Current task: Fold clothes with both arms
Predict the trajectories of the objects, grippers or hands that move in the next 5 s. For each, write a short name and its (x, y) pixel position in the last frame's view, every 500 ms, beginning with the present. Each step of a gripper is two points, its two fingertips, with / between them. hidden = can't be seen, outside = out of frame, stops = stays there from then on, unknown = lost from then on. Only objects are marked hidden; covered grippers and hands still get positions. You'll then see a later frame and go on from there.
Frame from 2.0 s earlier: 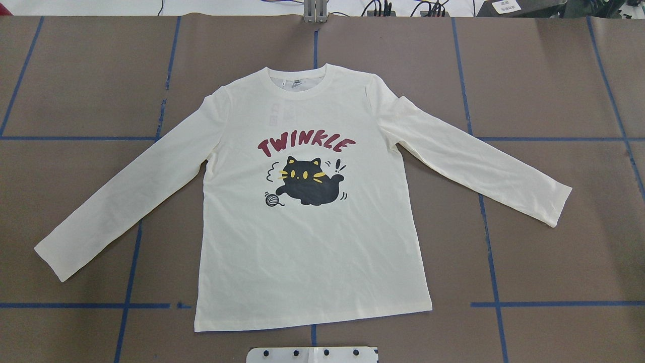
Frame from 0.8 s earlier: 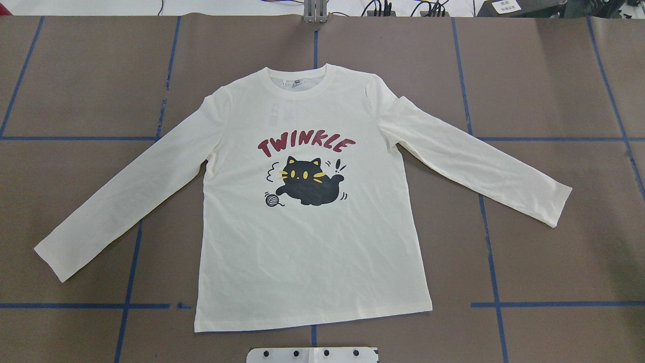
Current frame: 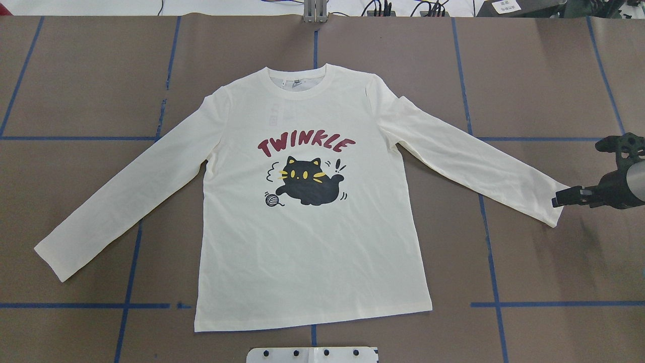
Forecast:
white long-sleeve cat shirt: (302, 201) (302, 201) (302, 201) (302, 201) (302, 201) (300, 201) (296, 201) (289, 203) (285, 204) stops
robot's right gripper: (554, 203)/(589, 203) (544, 201)/(578, 201) (548, 204)/(575, 204) (549, 204)/(569, 204) (555, 203)/(556, 203) (535, 190)/(536, 190) (456, 133)/(456, 133) (355, 75)/(356, 75) (251, 90)/(252, 90) (222, 97)/(223, 97) (205, 101)/(207, 102)

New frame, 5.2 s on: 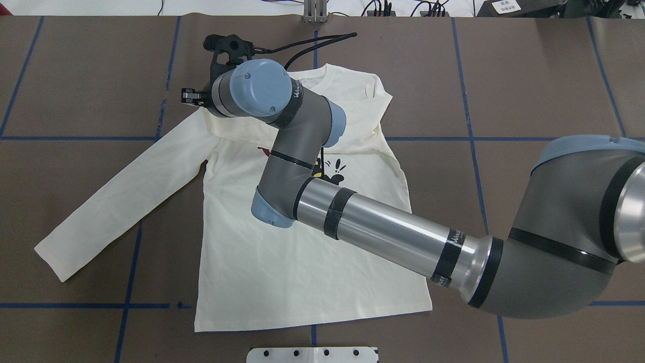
robot's left gripper: outside outside outside (11, 192)/(49, 178) (38, 250)/(75, 231) (31, 267)/(68, 248) (31, 271)/(69, 254) (35, 271)/(70, 256) (43, 269)/(70, 256) (56, 264)/(62, 261) (68, 258)/(69, 257)
robot's right gripper: (195, 102)/(211, 104) (200, 102)/(240, 109) (290, 92)/(329, 98) (415, 109)/(454, 107) (471, 125)/(509, 122) (473, 126)/(512, 123) stops

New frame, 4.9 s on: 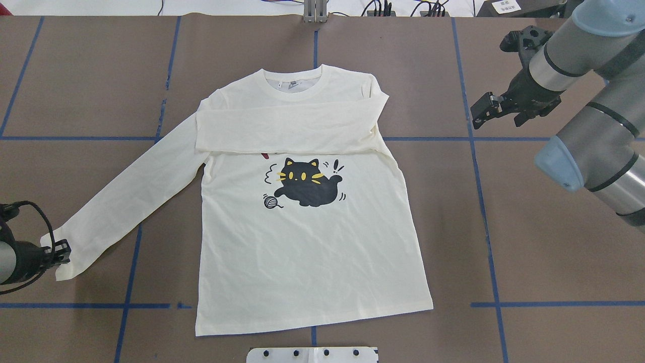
white long-sleeve cat shirt: (282, 207) (288, 206) (295, 205) (301, 206) (306, 207) stops
robot's left gripper: (65, 260)/(67, 259) (89, 204)/(90, 203) (144, 132)/(145, 131) (239, 80)/(240, 80) (302, 56)/(303, 55) (332, 67)/(334, 66) (379, 113)/(391, 105) (353, 123)/(386, 104) (300, 130)/(336, 119) (223, 144)/(264, 142) (182, 157)/(223, 157)
robot's right gripper: (476, 126)/(514, 123) (489, 129)/(528, 127) (519, 139)/(559, 138) (535, 146)/(574, 145) (536, 147)/(576, 146) (536, 146)/(575, 146) (534, 145)/(574, 145) (532, 144)/(571, 143) (501, 154)/(538, 155) (459, 193)/(497, 196) (417, 266)/(456, 268)

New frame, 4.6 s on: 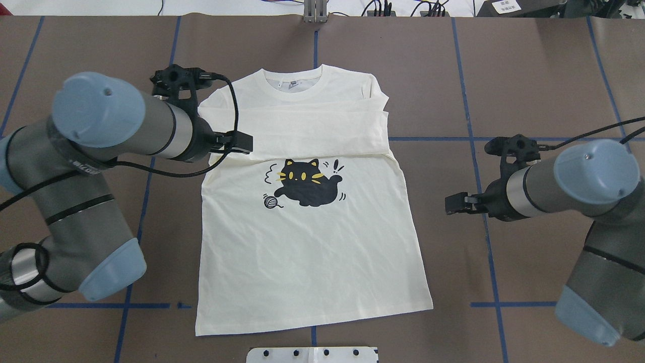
robot's left gripper: (204, 150)/(245, 149) (180, 157)/(222, 158) (180, 156)/(222, 157) (178, 154)/(220, 154) (177, 153)/(219, 153) (176, 152)/(218, 152) (179, 197)/(219, 186) (189, 284)/(226, 263) (190, 338)/(226, 315) (190, 340)/(223, 319) (192, 336)/(219, 320)
robot's right gripper: (447, 212)/(486, 215) (412, 280)/(451, 281) (410, 298)/(447, 299) (410, 303)/(444, 303) (420, 305)/(430, 305) (422, 304)/(423, 304) (416, 291)/(417, 291) (413, 281)/(414, 281) (413, 277)/(414, 277) (414, 275)/(415, 275) (415, 272)/(417, 272)

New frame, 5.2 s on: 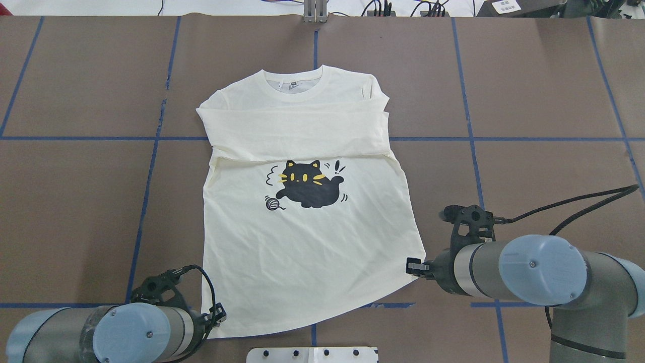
white long-sleeve cat shirt: (302, 206) (302, 205) (302, 204) (302, 206) (305, 218) (311, 243) (313, 251) (312, 233) (312, 206) (309, 195) (309, 185)
robot's left gripper: (194, 336)/(219, 320) (203, 332)/(215, 324) (205, 330)/(210, 326) (207, 330)/(208, 329) (201, 331)/(203, 330) (199, 352)/(201, 352) (200, 359)/(202, 359) (205, 315)/(207, 315) (205, 247)/(207, 246) (194, 207)/(196, 207) (196, 167)/(197, 167)
robot's right gripper: (416, 271)/(417, 271) (417, 269)/(418, 269) (418, 268)/(419, 269) (418, 269)/(420, 270) (429, 281)/(431, 281) (452, 338)/(454, 338) (452, 352)/(453, 352) (431, 294)/(433, 294) (422, 220)/(423, 220) (413, 178)/(414, 179) (412, 146)/(413, 147)

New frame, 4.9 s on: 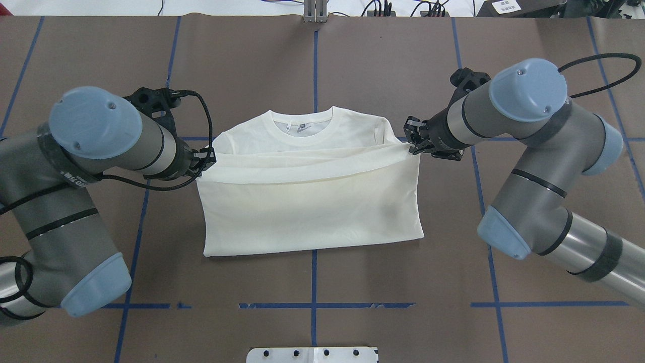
robot's left gripper: (196, 172)/(198, 172) (192, 151)/(194, 151) (196, 146)/(198, 145) (203, 137)/(205, 136) (203, 136)/(204, 136) (204, 135)/(205, 135) (205, 135)/(207, 134) (201, 133)/(225, 127) (198, 130)/(235, 121) stops
robot's right gripper: (412, 150)/(413, 150) (406, 133)/(407, 133) (401, 121)/(402, 121) (397, 118)/(398, 119) (395, 117)/(396, 117) (396, 115)/(397, 116) (393, 117)/(394, 117) (389, 115)/(400, 122) (388, 137)/(419, 153) (402, 196)/(436, 209) (400, 210)/(431, 221)

